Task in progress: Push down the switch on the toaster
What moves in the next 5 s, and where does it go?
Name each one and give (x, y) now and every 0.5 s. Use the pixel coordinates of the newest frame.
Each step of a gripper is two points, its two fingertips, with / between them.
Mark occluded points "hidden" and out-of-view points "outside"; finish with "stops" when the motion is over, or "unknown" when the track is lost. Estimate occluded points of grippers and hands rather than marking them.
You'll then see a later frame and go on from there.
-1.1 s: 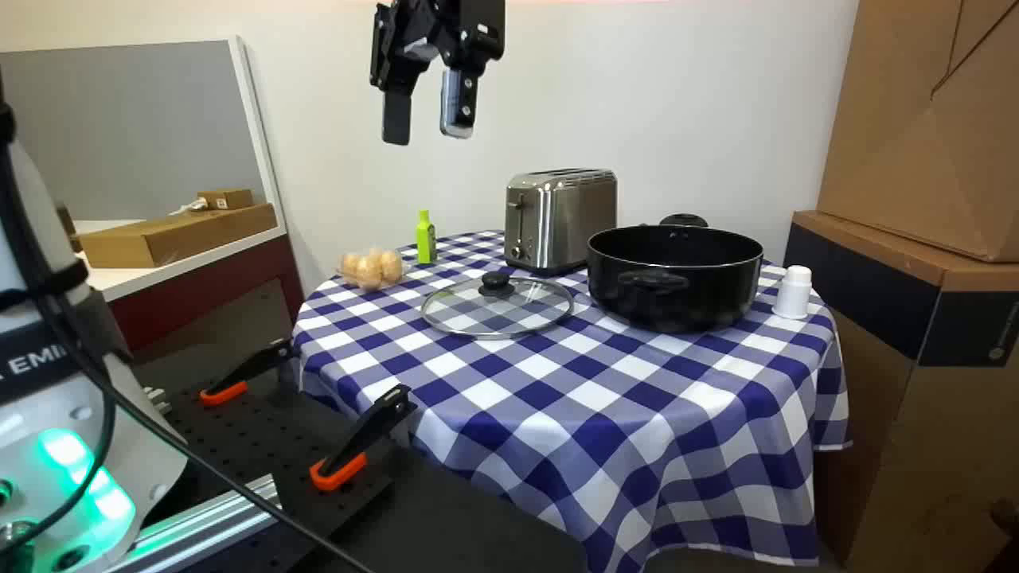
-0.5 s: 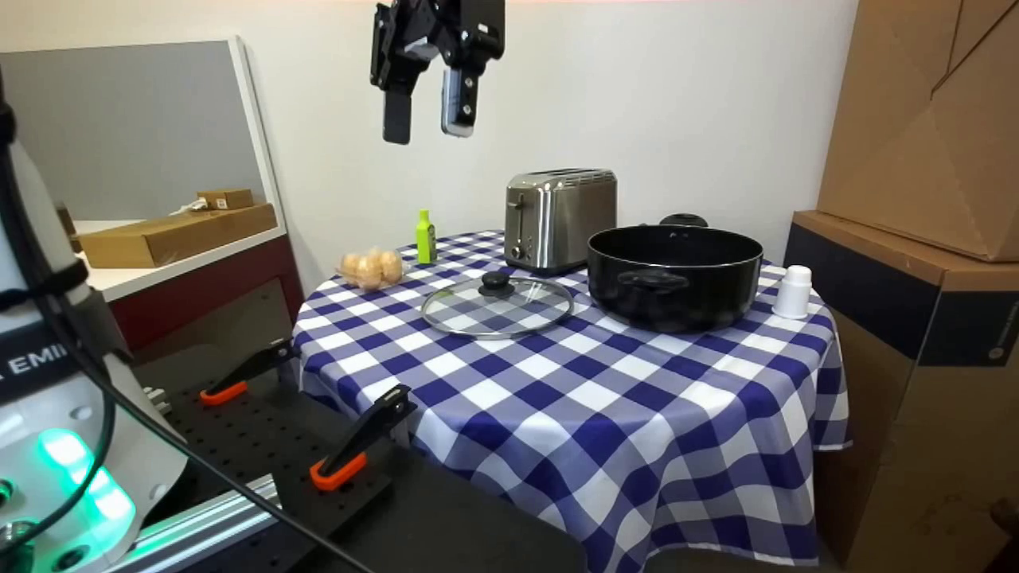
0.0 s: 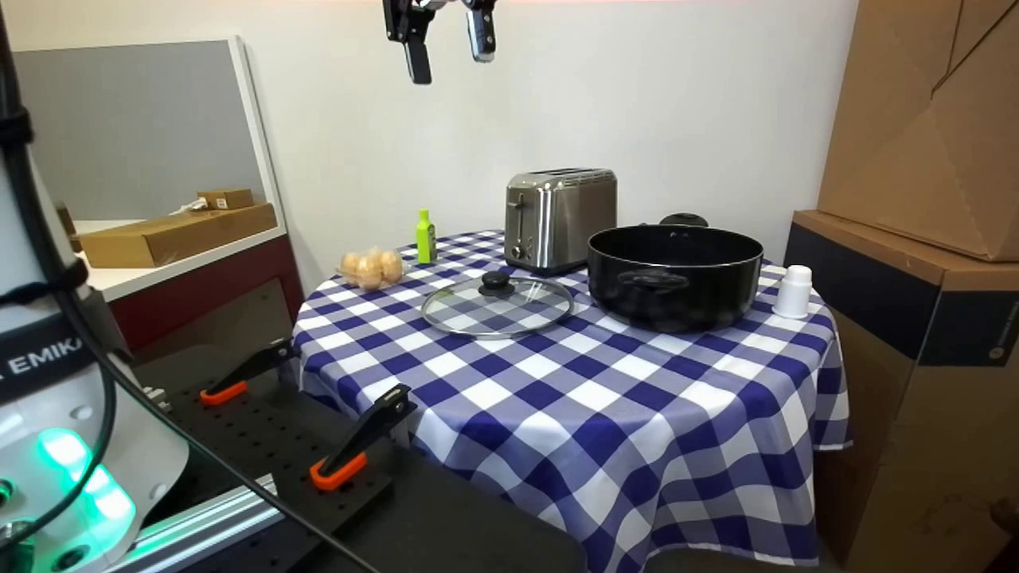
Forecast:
black toaster lever: (516, 204) (516, 204) (516, 204) (516, 204) (516, 205) (516, 206) (516, 220) (517, 233) stops
gripper: (490, 64)/(432, 86) (520, 56)/(478, 73) (538, 111)/(525, 115) (512, 155)/(511, 155) (510, 187)/(509, 188) (516, 201)/(515, 201) (517, 216)/(517, 216) (518, 234)/(518, 234) (518, 234)/(517, 234) (511, 226)/(511, 226) (502, 195)/(502, 195)

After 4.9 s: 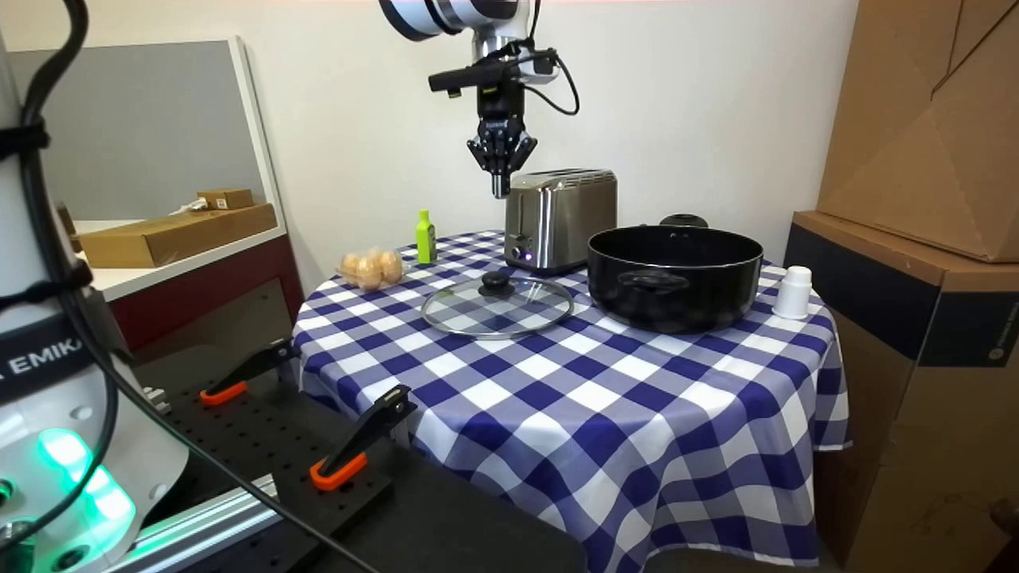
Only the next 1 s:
gripper: (504, 199)/(503, 199) (521, 172)/(505, 172) (558, 136)/(512, 139)

